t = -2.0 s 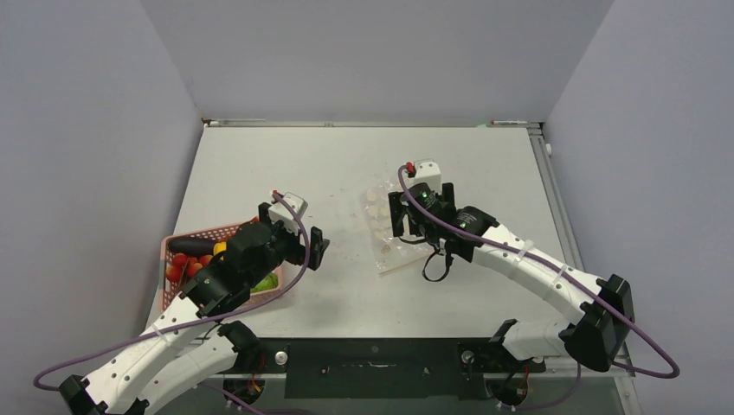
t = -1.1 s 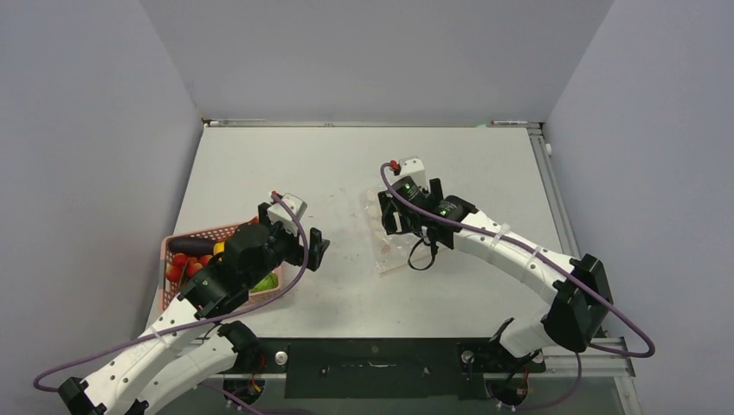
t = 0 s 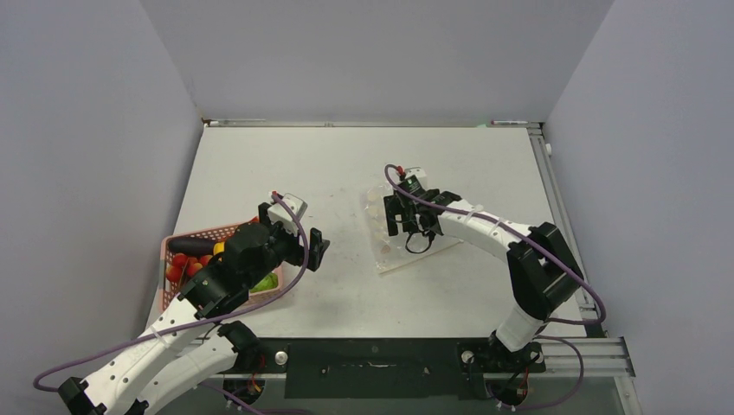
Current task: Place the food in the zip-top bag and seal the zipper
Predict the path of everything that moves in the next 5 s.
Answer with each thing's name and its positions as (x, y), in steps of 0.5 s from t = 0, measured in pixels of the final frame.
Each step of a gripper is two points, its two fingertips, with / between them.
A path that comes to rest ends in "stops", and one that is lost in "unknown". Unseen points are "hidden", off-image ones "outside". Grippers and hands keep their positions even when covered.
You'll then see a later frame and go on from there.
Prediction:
robot's left gripper: (297, 224)/(328, 240) (297, 224)/(328, 240) (297, 224)/(328, 240) (297, 224)/(328, 240) (303, 228)/(333, 244) (317, 241)/(344, 249) (335, 251)/(361, 255) (351, 254)/(374, 253) (362, 240)/(380, 236) (372, 238)/(377, 236) (373, 236)/(373, 236)
robot's right gripper: (395, 228)/(425, 224) (397, 231)/(418, 228) (409, 237)/(411, 237) (409, 235)/(410, 235) (405, 231)/(405, 231) (401, 232)/(410, 230) (406, 238)/(433, 234) (412, 240)/(443, 237) (418, 240)/(451, 238) stops

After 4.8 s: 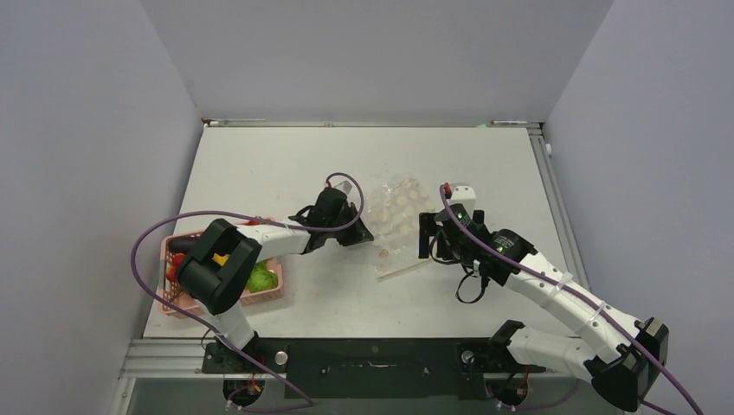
clear zip-top bag: (400, 226) (394, 221) (385, 218) (379, 219) (374, 222) (371, 223) (367, 223) (362, 224) (363, 226) (365, 229) (374, 224)
robot's left gripper: (373, 237)/(373, 237) (370, 231)/(370, 231) (362, 217)/(362, 217) (357, 219)/(357, 219) (353, 223)/(353, 223) (353, 223)/(353, 223) (355, 223)/(355, 223) (356, 226)/(356, 226) (358, 229)/(358, 229) stops
robot's right gripper: (422, 244)/(455, 242) (420, 249)/(452, 247) (416, 254)/(447, 257) (413, 261)/(436, 274) (409, 262)/(427, 278) (400, 264)/(415, 280) (398, 257)/(412, 275) (399, 249)/(412, 267) (398, 241)/(409, 258) (401, 243)/(404, 248) (407, 229)/(408, 230)

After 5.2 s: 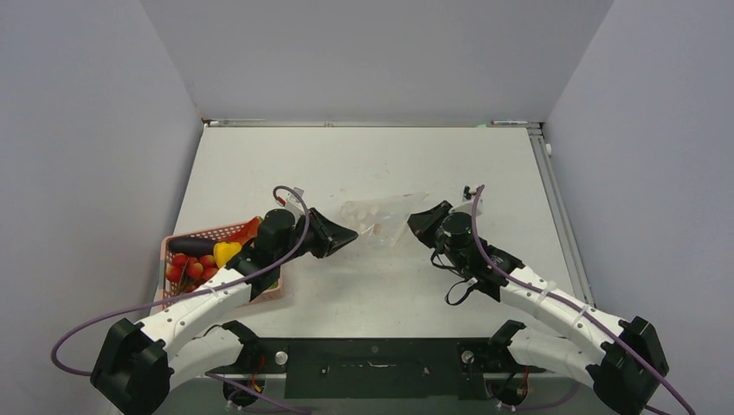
clear zip-top bag: (380, 221) (386, 217) (391, 212) (376, 214) (360, 215) (352, 214) (349, 221) (349, 225) (350, 229) (349, 237) (346, 239)
robot's left gripper: (356, 235)/(356, 233) (340, 229)/(352, 218) (336, 211)/(358, 203) (331, 205)/(350, 199) (348, 215)/(364, 210) (351, 227)/(363, 223) (352, 230)/(358, 228) (350, 235)/(350, 235) (340, 226)/(340, 226) (329, 235)/(329, 235) (325, 235)/(325, 235)
robot's right gripper: (407, 217)/(408, 217) (411, 204)/(411, 204) (403, 198)/(403, 198) (392, 203)/(393, 202) (378, 216)/(378, 216) (376, 218)/(376, 218) (375, 224)/(376, 223) (384, 221)/(384, 221) (387, 225)/(388, 225) (396, 223)/(397, 223) (383, 230)/(394, 227)

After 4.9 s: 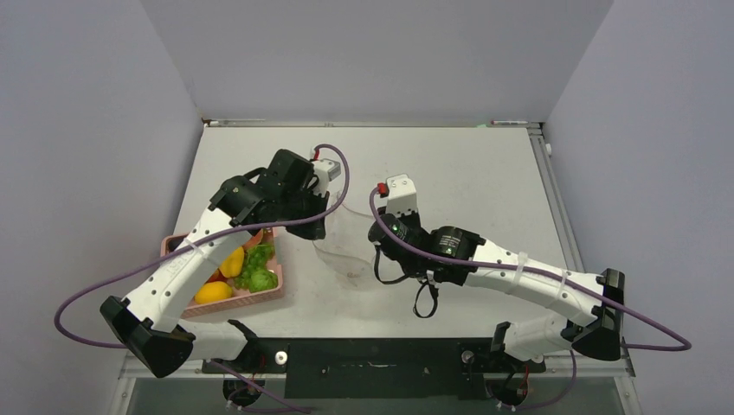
clear zip-top bag: (346, 238) (343, 241) (340, 242) (341, 239) (343, 238) (346, 237) (346, 235) (346, 231) (344, 229) (344, 225) (330, 218)
robot's left gripper: (324, 236)/(324, 236) (327, 234)/(327, 234) (327, 234)/(327, 234) (325, 232)/(325, 232) (319, 232)/(329, 236) (324, 242)/(332, 245) (325, 235)/(325, 235) (311, 217)/(311, 217) (310, 215)/(310, 215) (310, 214)/(310, 214) (312, 209)/(312, 209)
robot's right gripper: (390, 228)/(395, 226) (366, 228)/(387, 221) (353, 231)/(371, 224) (368, 227)/(368, 227) (368, 228)/(369, 228) (369, 226)/(369, 226) (373, 228)/(373, 227) (394, 229)/(394, 229) (392, 227)/(392, 227) (382, 225)/(387, 225) (359, 206)/(374, 204)

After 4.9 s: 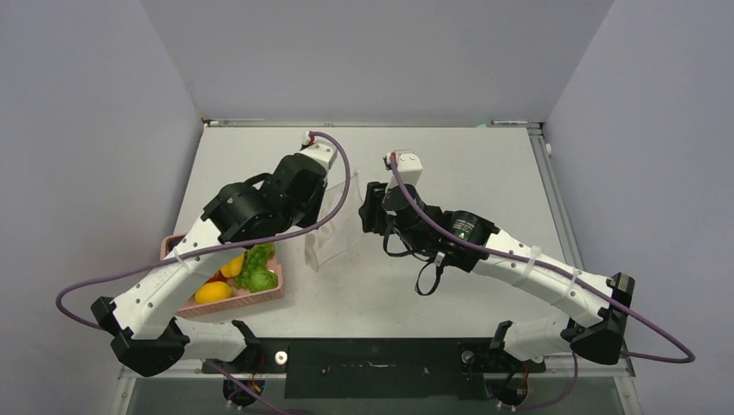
clear zip-top bag: (333, 220) (320, 207) (306, 190) (266, 178) (233, 175) (215, 182) (206, 189) (205, 192) (205, 193) (211, 194) (221, 196)
pink basket of toy food: (222, 267) (222, 267) (222, 267) (222, 267) (222, 267) (222, 267) (223, 267) (224, 269) (234, 271) (279, 259) (329, 240)
robot's left gripper: (312, 209)/(312, 209) (311, 201)/(311, 201) (291, 176)/(291, 176) (249, 157)/(249, 157) (204, 159)/(204, 159) (184, 171)/(184, 171) (174, 178)/(174, 178) (174, 180)/(174, 180) (175, 181)/(175, 181) (181, 180)/(181, 180) (198, 178)/(198, 178)
robot's right gripper: (362, 210)/(376, 208) (354, 203)/(373, 200) (376, 202)/(396, 199) (349, 229)/(368, 223) (304, 247)/(324, 238) (275, 252)/(294, 243) (267, 257)/(283, 250) (272, 254)/(278, 251) (279, 249)/(283, 247) (323, 238)/(326, 238) (380, 229)/(383, 229)

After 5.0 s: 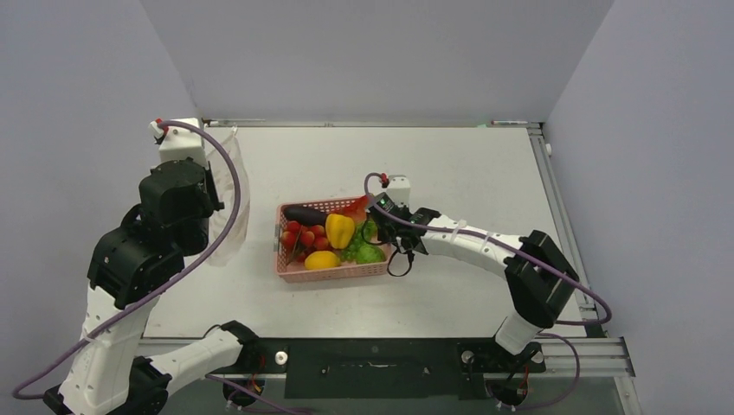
clear zip-top bag: (222, 196) (231, 196) (237, 197) (241, 199) (241, 200) (244, 203) (246, 205) (248, 207) (249, 210) (253, 212) (265, 214)
pink basket of toy food: (334, 238) (382, 230) (407, 228) (414, 230) (414, 230) (414, 230) (414, 230) (414, 230) (423, 234) (437, 234) (453, 232)
robot's left gripper: (199, 178)/(199, 178) (211, 176)/(211, 176) (220, 176)/(220, 176) (224, 178)/(224, 178) (224, 180)/(224, 180) (228, 182)/(228, 182) (233, 185)/(233, 185) (234, 188)/(234, 188) (236, 190)/(236, 190) (241, 190)/(241, 190) (257, 189)/(257, 189)
robot's right gripper: (384, 229)/(387, 229) (438, 234)/(441, 235) (460, 250)/(463, 252) (454, 241)/(470, 252) (446, 223)/(467, 229) (403, 236)/(422, 230) (390, 253)/(405, 244) (392, 257)/(403, 250) (397, 256)/(398, 256) (404, 247)/(405, 247) (413, 239)/(414, 238)

